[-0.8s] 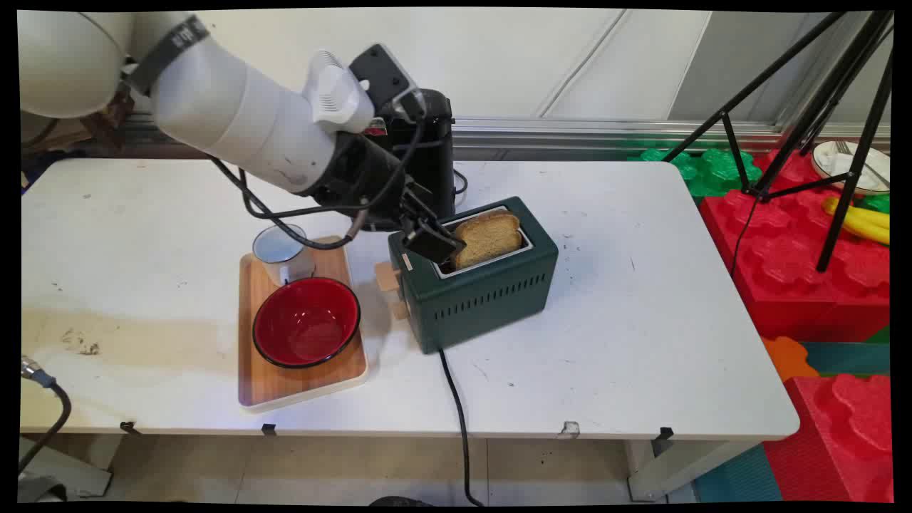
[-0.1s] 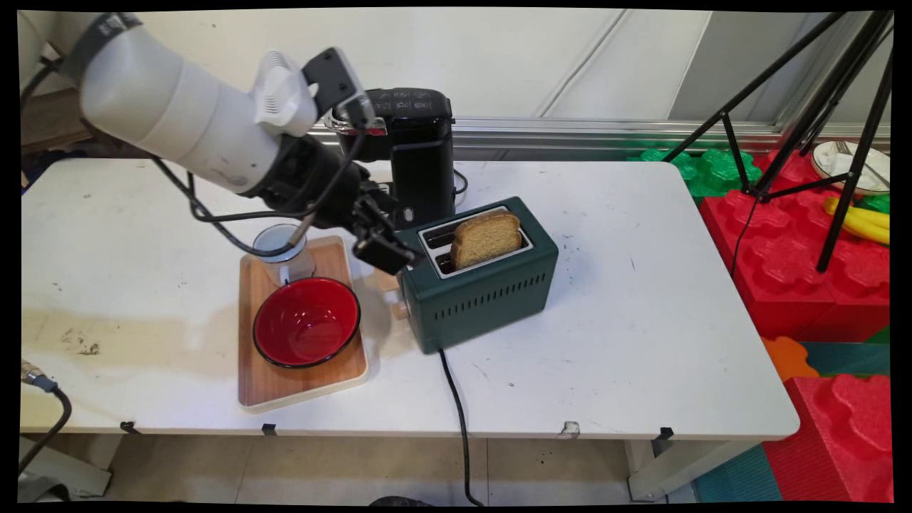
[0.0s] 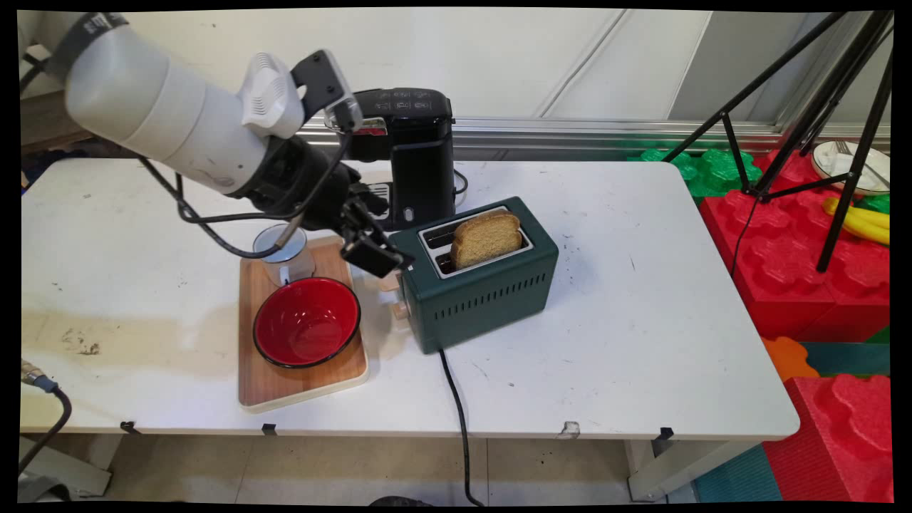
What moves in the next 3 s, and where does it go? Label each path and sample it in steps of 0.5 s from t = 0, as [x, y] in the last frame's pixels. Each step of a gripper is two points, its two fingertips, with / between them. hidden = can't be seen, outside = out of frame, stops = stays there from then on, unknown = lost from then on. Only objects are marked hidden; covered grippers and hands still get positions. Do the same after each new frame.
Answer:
black robot gripper: [409, 265]/[393, 222] [382, 272]/[370, 232] [358, 264]/[358, 255] [367, 267]/[368, 260] [376, 272]/[377, 266] [385, 278]/[387, 272] [392, 282]/[393, 276]

